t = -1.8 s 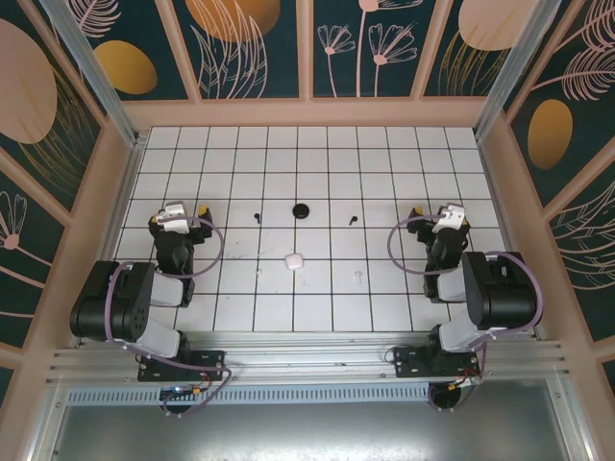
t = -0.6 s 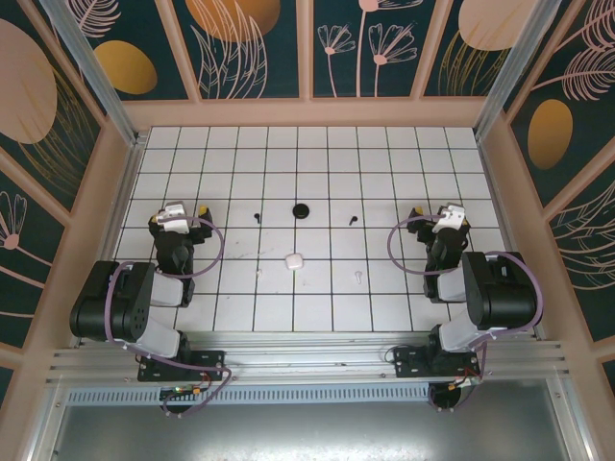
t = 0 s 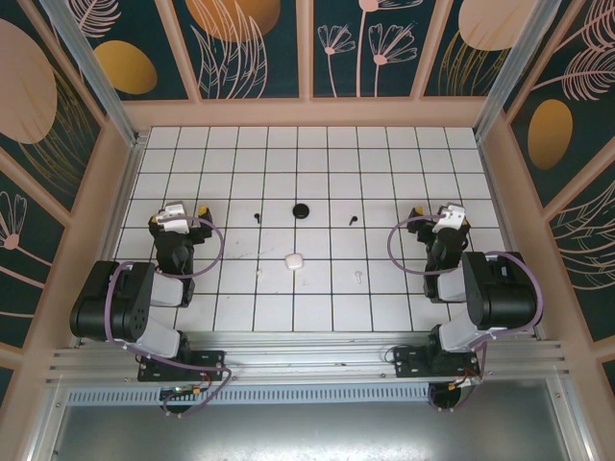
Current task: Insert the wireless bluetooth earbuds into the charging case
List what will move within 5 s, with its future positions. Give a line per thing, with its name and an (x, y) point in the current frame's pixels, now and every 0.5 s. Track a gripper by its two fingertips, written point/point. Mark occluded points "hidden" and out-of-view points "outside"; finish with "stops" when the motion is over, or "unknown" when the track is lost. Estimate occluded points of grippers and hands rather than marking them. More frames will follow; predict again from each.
white charging case: (294, 261) (294, 261) (294, 261) (294, 261) (294, 261) (294, 261) (296, 261) (299, 252) (306, 233) (310, 221) (308, 219)
robot's left gripper: (165, 212)/(199, 207) (163, 207)/(198, 201) (224, 184)/(257, 196) (276, 237)/(292, 264) (282, 244)/(293, 270) (288, 251)/(296, 273) (291, 259)/(295, 272) (292, 248)/(297, 260) (298, 223)/(305, 234) (302, 218)/(309, 229) (303, 217)/(310, 228)
robot's right gripper: (422, 208)/(454, 216) (421, 207)/(454, 215) (402, 185)/(431, 193) (353, 227)/(377, 236) (347, 234)/(371, 243) (347, 236)/(370, 245) (347, 236)/(367, 245) (344, 232)/(360, 241) (319, 225)/(334, 231) (310, 222)/(320, 225) (305, 220)/(310, 220)

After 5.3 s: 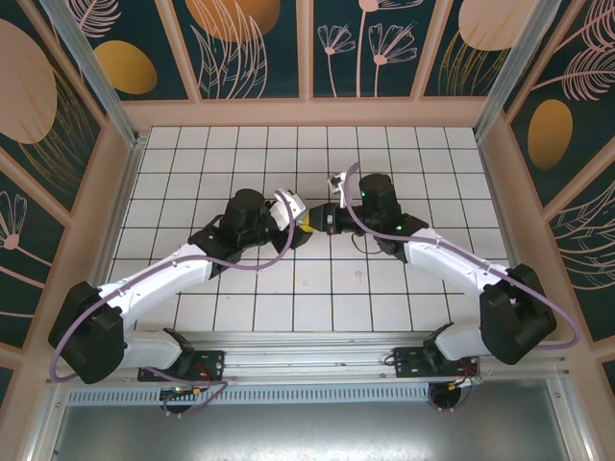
white charging case: (308, 217) (321, 193) (323, 207) (315, 219) (312, 217) (311, 215) (309, 214) (306, 212) (303, 211) (302, 214) (299, 215)
robot's left gripper: (301, 211)/(312, 227) (288, 197)/(305, 220) (300, 210)/(305, 232) (307, 210)/(309, 228) (311, 213)/(311, 227) (311, 221)/(311, 224) (306, 223)/(307, 226) (304, 219)/(305, 222) (300, 215)/(301, 219) (301, 220)/(302, 223) (296, 223)/(297, 226)
robot's right gripper: (305, 216)/(307, 216) (322, 194)/(325, 192) (326, 208)/(328, 205) (318, 221)/(319, 217) (315, 222)/(315, 218) (313, 221)/(313, 216) (318, 215)/(319, 201) (309, 220)/(311, 209) (306, 207)/(309, 200) (309, 192)/(315, 189) (357, 208)/(366, 210)

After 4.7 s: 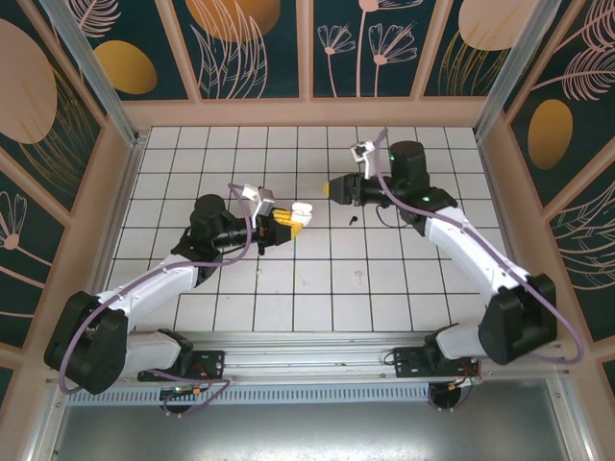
white charging case: (301, 214) (298, 216) (296, 221) (295, 223) (295, 224) (294, 225) (293, 226) (292, 227) (293, 225) (296, 210) (299, 202)
robot's left gripper: (299, 221)/(300, 224) (295, 224)/(297, 226) (294, 229)/(296, 232) (294, 231)/(295, 233) (292, 232)/(294, 235) (292, 233)/(294, 236) (291, 234)/(293, 237) (290, 235)/(291, 237) (290, 232)/(292, 235) (295, 215)/(298, 218) (298, 207)/(301, 210)
robot's right gripper: (323, 188)/(332, 186) (366, 247)/(373, 250) (366, 273)/(372, 274) (361, 265)/(368, 267) (355, 268)/(365, 269) (354, 273)/(364, 274) (355, 274)/(361, 275) (355, 272)/(358, 273) (355, 236)/(357, 237) (340, 204)/(341, 204) (320, 193)/(321, 193)

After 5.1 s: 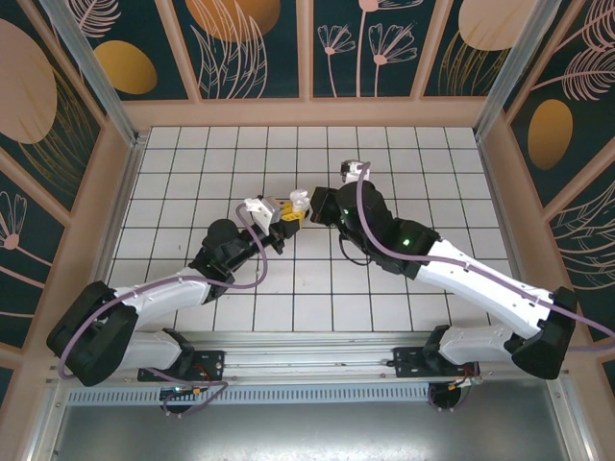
white charging case: (300, 201) (300, 201) (300, 201) (300, 202) (300, 203) (300, 203) (301, 204) (302, 204) (286, 208) (262, 214) (243, 220)
white earbud: hidden hidden hidden hidden hidden hidden hidden (307, 206) (291, 209) (267, 215) (248, 221)
robot's left gripper: (299, 208)/(302, 211) (300, 207)/(302, 210) (301, 208)/(303, 211) (301, 208)/(303, 211) (301, 208)/(303, 211) (301, 209)/(304, 211) (302, 209)/(304, 212) (305, 212)/(307, 215) (288, 218)/(291, 221) (255, 225)/(258, 227) (245, 228)/(249, 231)
robot's right gripper: (317, 191)/(318, 191) (311, 190)/(312, 190) (311, 189)/(311, 189) (310, 192)/(310, 192) (308, 197)/(309, 197) (305, 198)/(310, 199) (301, 196)/(314, 198) (316, 188)/(323, 189) (338, 189)/(343, 191) (283, 237)/(288, 238) (255, 267)/(260, 267)

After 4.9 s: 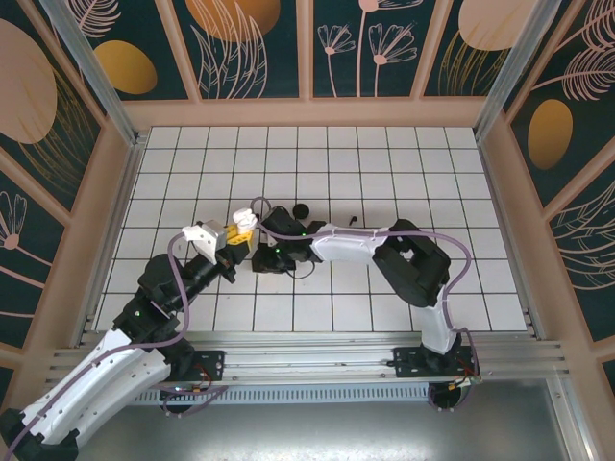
white charging case: (244, 220) (241, 219) (239, 220) (238, 223) (238, 226) (239, 228) (246, 230) (266, 229) (279, 227) (286, 227) (287, 227)
white earbud: (249, 221) (245, 220) (244, 221) (243, 224) (243, 227) (244, 229) (251, 231) (271, 230) (283, 228) (291, 228) (292, 228)
white earbud: (258, 275) (258, 275) (258, 275) (258, 275) (258, 275) hidden hidden hidden hidden (354, 257) (354, 257)
robot's left gripper: (246, 229)/(249, 231) (242, 228)/(245, 231) (240, 229)/(244, 232) (239, 232)/(243, 235) (240, 235)/(243, 238) (240, 236)/(244, 239) (247, 239)/(250, 242) (265, 237)/(268, 239) (278, 234)/(280, 236) (286, 233)/(289, 236) (287, 234)/(289, 236)
robot's right gripper: (257, 268)/(262, 268) (253, 265)/(259, 266) (251, 267)/(259, 268) (252, 269)/(260, 270) (255, 271)/(263, 272) (257, 271)/(261, 272) (289, 262)/(290, 262) (347, 256)/(349, 256) (346, 251)/(354, 250) stops

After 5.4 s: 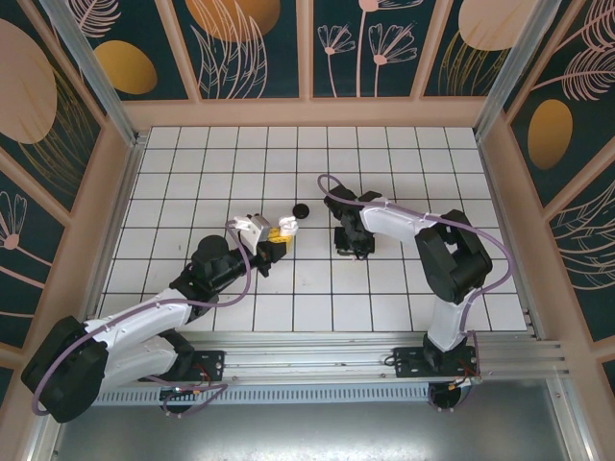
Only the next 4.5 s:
white charging case: (287, 227) (287, 227) (293, 218) (299, 208) (307, 197) (310, 195) (312, 195) hidden hidden hidden
white earbud: (292, 228) (292, 228) (297, 219) (304, 209) (311, 198) (314, 196) hidden hidden hidden hidden
robot's left gripper: (287, 234)/(289, 236) (287, 234)/(289, 236) (288, 232)/(290, 235) (298, 215)/(300, 218) (307, 202)/(309, 204) (311, 203)/(314, 205) stops
robot's right gripper: (349, 253)/(355, 253) (351, 253)/(353, 253) (354, 237)/(355, 237) (341, 203)/(341, 203) (335, 191)/(335, 191) (326, 185)/(326, 185) (318, 188)/(318, 188) stops

